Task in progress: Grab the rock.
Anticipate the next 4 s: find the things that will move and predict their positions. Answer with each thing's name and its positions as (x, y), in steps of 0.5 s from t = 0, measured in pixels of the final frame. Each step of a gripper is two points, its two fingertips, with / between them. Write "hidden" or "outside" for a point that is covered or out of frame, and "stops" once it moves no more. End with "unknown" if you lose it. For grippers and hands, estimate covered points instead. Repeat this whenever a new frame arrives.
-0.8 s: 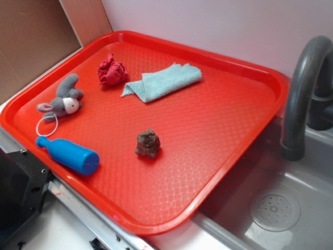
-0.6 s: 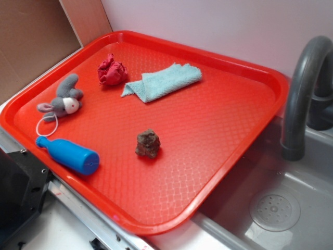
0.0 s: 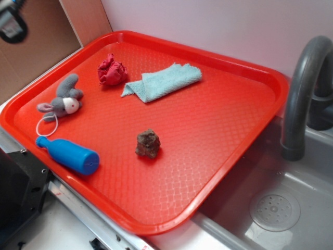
robot's right gripper: (10, 17)/(20, 38) (92, 47)/(79, 80) (129, 79)/(107, 114) (144, 106)/(123, 143) (151, 128)/(129, 163) (152, 144)/(135, 174) (152, 141)/(140, 167) (115, 73)/(121, 96) (58, 16)/(75, 29)

